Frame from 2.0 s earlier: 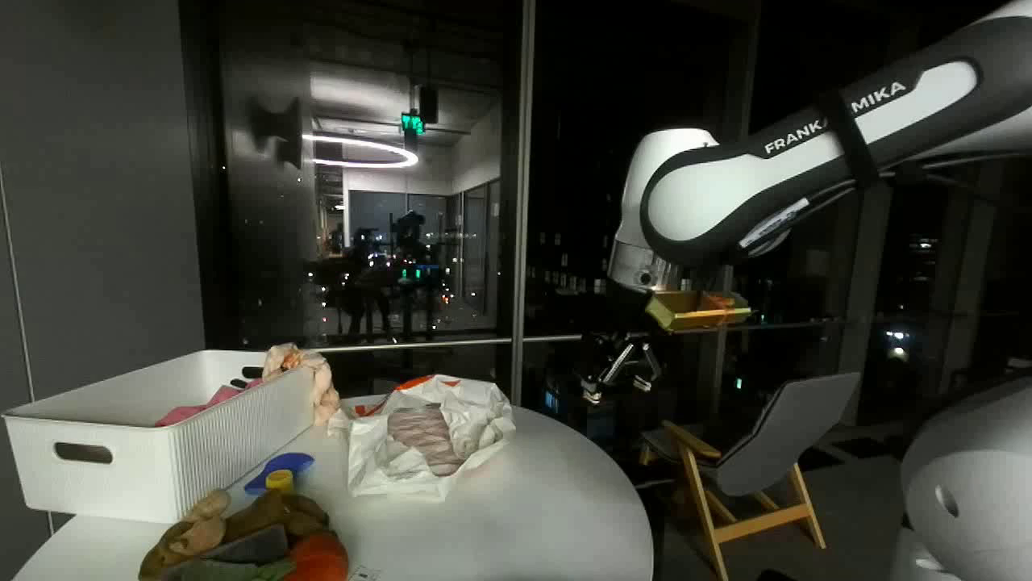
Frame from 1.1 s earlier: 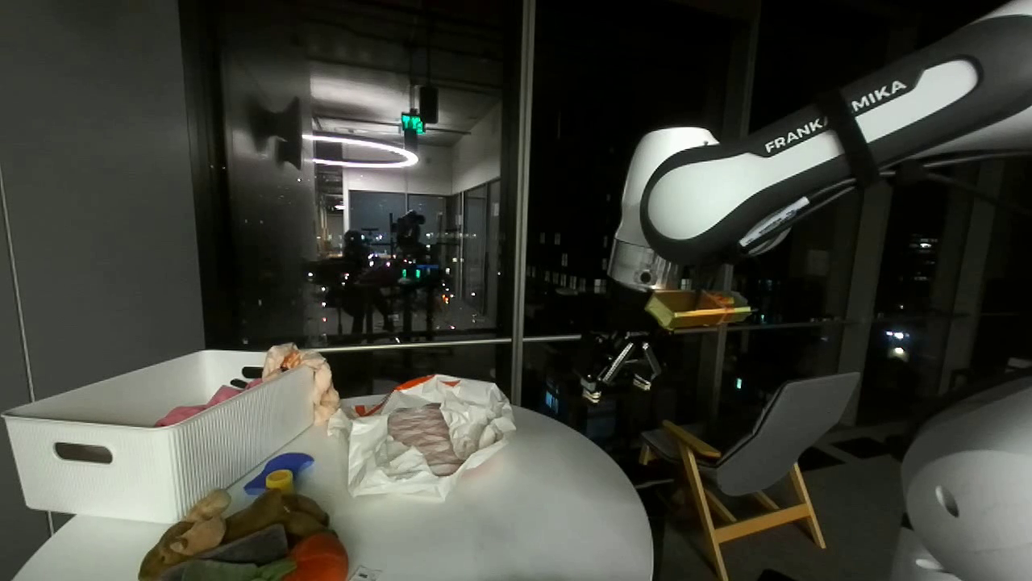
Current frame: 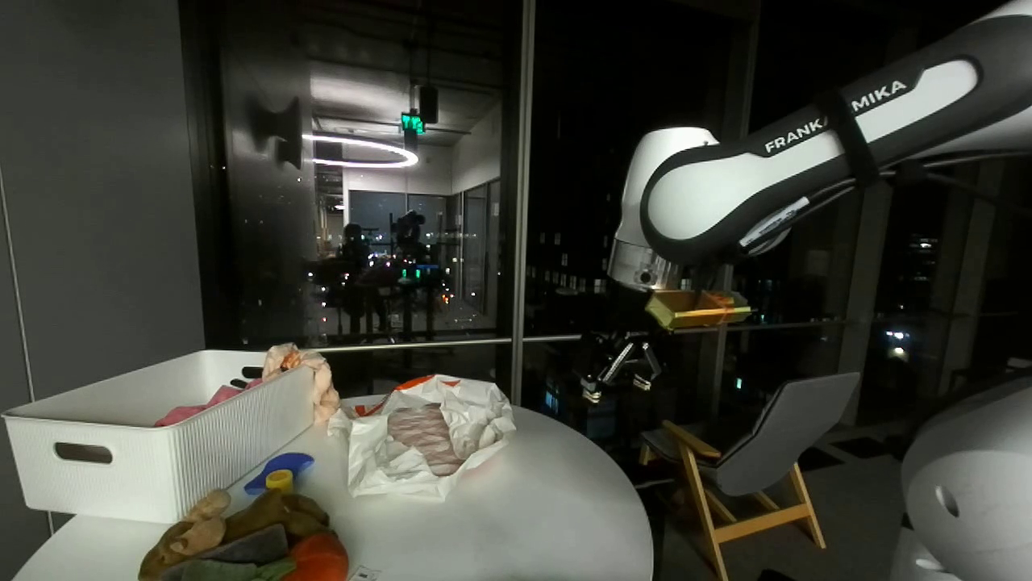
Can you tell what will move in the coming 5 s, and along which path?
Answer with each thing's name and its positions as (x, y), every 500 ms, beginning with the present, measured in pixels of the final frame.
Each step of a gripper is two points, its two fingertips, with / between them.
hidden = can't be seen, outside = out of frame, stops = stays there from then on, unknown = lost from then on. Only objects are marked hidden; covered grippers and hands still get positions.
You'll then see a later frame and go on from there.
orange plush vegetable with green leaves: (303, 563) (303, 563) (303, 563) (303, 563) (303, 563) (303, 569) (310, 538) (352, 452) (434, 398) (465, 417) (443, 420)
gripper: (637, 393)/(592, 404) (579, 411)/(538, 436) (456, 459)/(415, 508) (376, 496)/(338, 552) (325, 563)/outside (318, 572)/outside (328, 574)/(326, 579) (392, 445)/(390, 449) (469, 392)/(467, 395) (498, 395)/(497, 399) (461, 413)/(459, 418)

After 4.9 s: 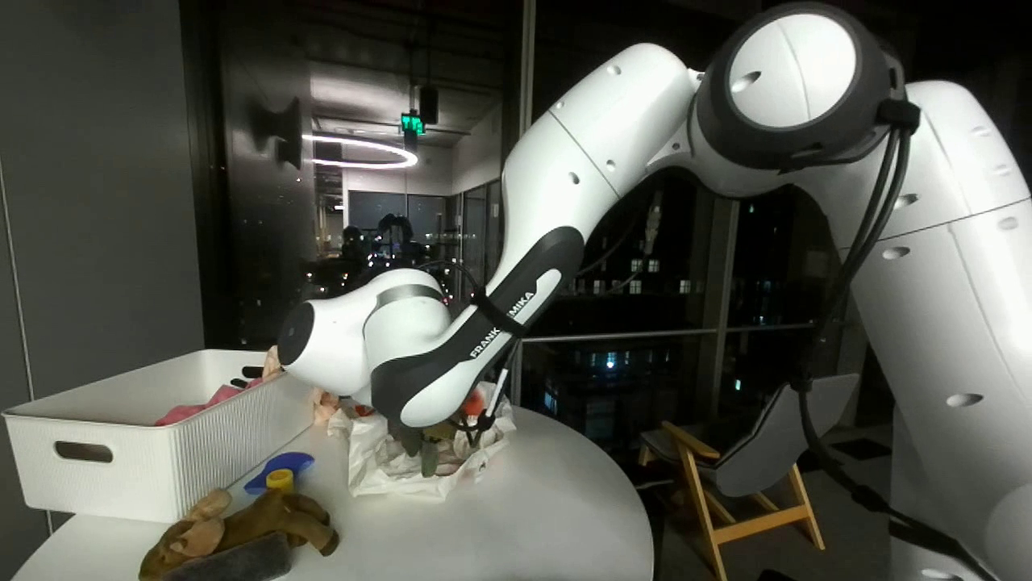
orange plush vegetable with green leaves: (448, 420) (430, 421) (417, 433) (418, 445) stops
gripper: (471, 408)/(470, 414) (457, 410)/(455, 416) (447, 420)/(445, 425) (442, 441)/(441, 444) (460, 419)/(459, 424) (455, 409)/(447, 436) (430, 401)/(406, 443) (407, 425)/(379, 475) (365, 445)/(338, 500) (257, 476)/(239, 539) (239, 470)/(235, 524)

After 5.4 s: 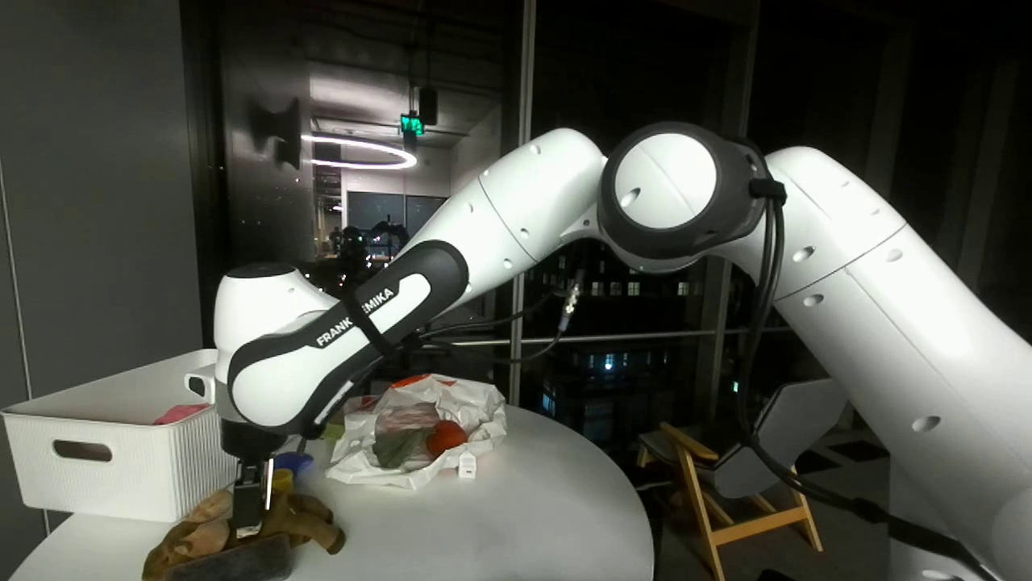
brown plush animal: (242, 533) (242, 534) (229, 518) (221, 497) (294, 427) (372, 410) (451, 401) (456, 398) (444, 401) (424, 420) (419, 424)
gripper: (257, 487)/(250, 535) (271, 502)/(265, 547) (271, 520)/(268, 546) (248, 492)/(246, 497) (316, 421)/(314, 426) (415, 406)/(413, 411) (479, 395)/(478, 400) (469, 395)/(469, 400) (458, 385)/(458, 390) (412, 408)/(412, 412) (431, 411)/(429, 428)

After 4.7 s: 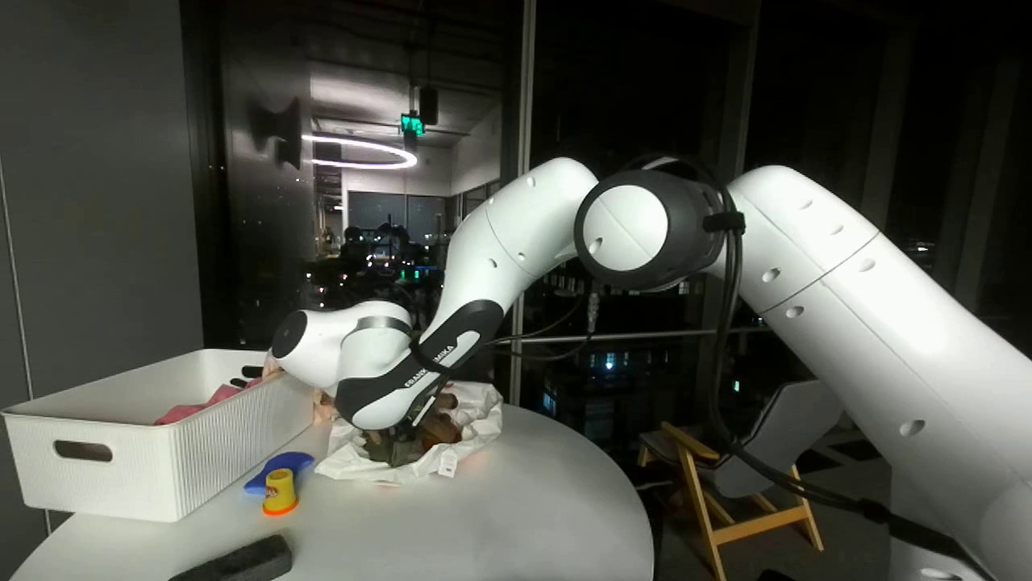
orange plush vegetable with green leaves: (406, 441) (406, 438) (406, 436) (406, 436) (407, 436) (419, 436) (429, 433) stops
brown plush animal: (419, 426) (419, 423) (416, 426) (414, 428) (415, 428) (427, 428) (437, 426) stops
gripper: (421, 413)/(421, 418) (421, 406)/(418, 431) (387, 385)/(377, 426) (352, 410)/(338, 453) (369, 421)/(355, 464) (418, 430)/(403, 468) (429, 449)/(413, 485) (424, 445)/(408, 480) (401, 438)/(384, 473) (410, 444)/(398, 470) (415, 448)/(413, 453)

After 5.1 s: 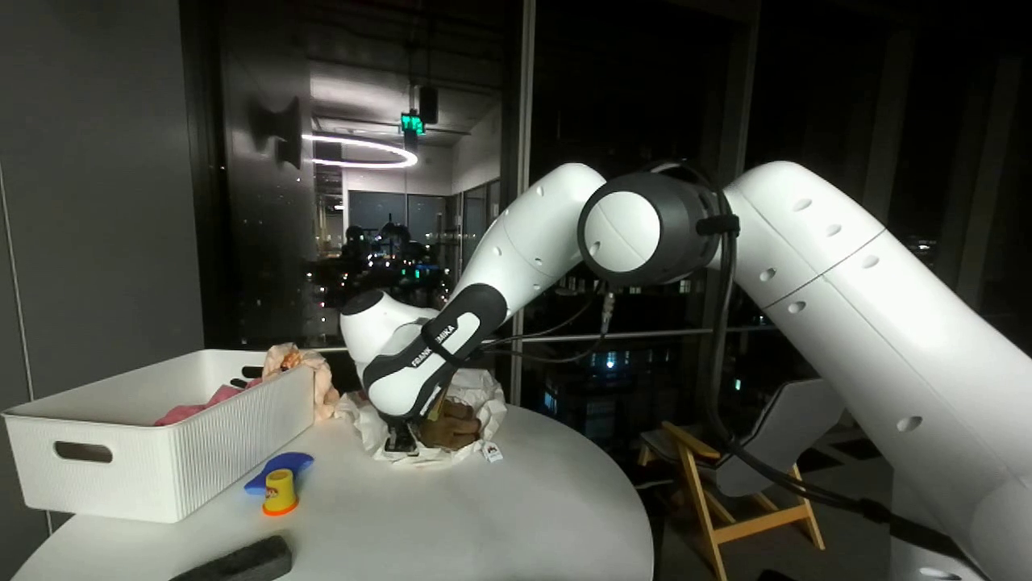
orange plush vegetable with green leaves: (432, 431) (430, 431) (426, 439) (423, 449) hidden (419, 447) (422, 455) stops
brown plush animal: (440, 424) (439, 424) (432, 431) (427, 442) hidden hidden (413, 439) stops
white plastic bag: (424, 418) (423, 420) (415, 431) (401, 439) (396, 421) (397, 432) (400, 451) stops
gripper: (415, 450)/(414, 453) (412, 451)/(410, 454) (400, 453)/(399, 455) (414, 456)/(414, 457) (408, 389)/(408, 392) (425, 390)/(425, 393) (428, 456)/(428, 458) (423, 449)/(427, 464) (389, 406)/(402, 433) (327, 434)/(343, 462) (285, 455)/(301, 486)

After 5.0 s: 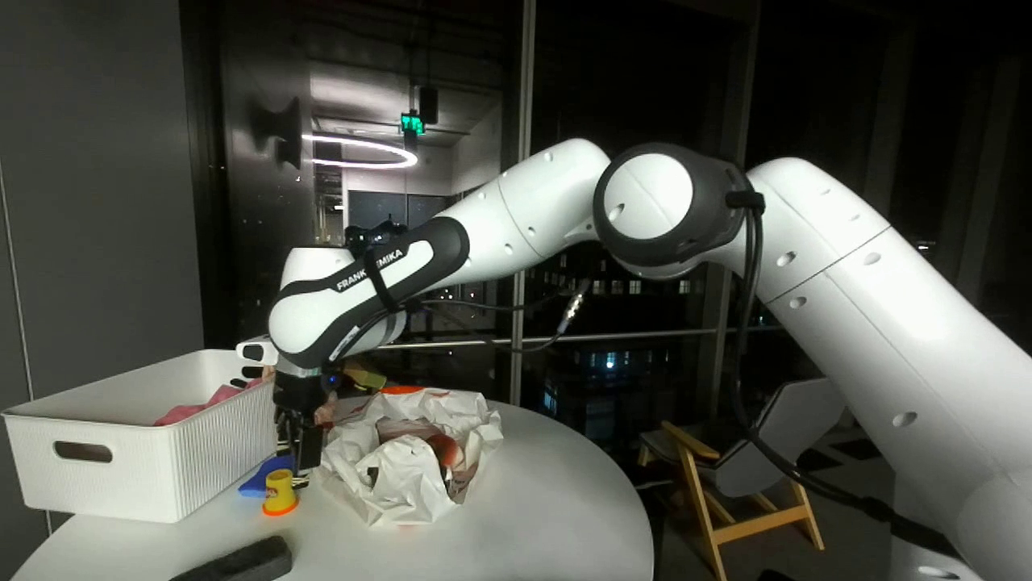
yellow tub with orange lid: (279, 492) (279, 492) (279, 491) (277, 477) (306, 411) (373, 373) (426, 399) hidden hidden hidden hidden
gripper: (285, 455)/(301, 486) (271, 465)/(287, 495) (273, 474)/(286, 498) (275, 474)/(283, 489) (300, 400)/(302, 415) (381, 351)/(378, 366) (430, 408)/(428, 423) (421, 427)/(420, 444) (421, 420)/(418, 451) (394, 381)/(389, 417) (318, 405)/(323, 447)

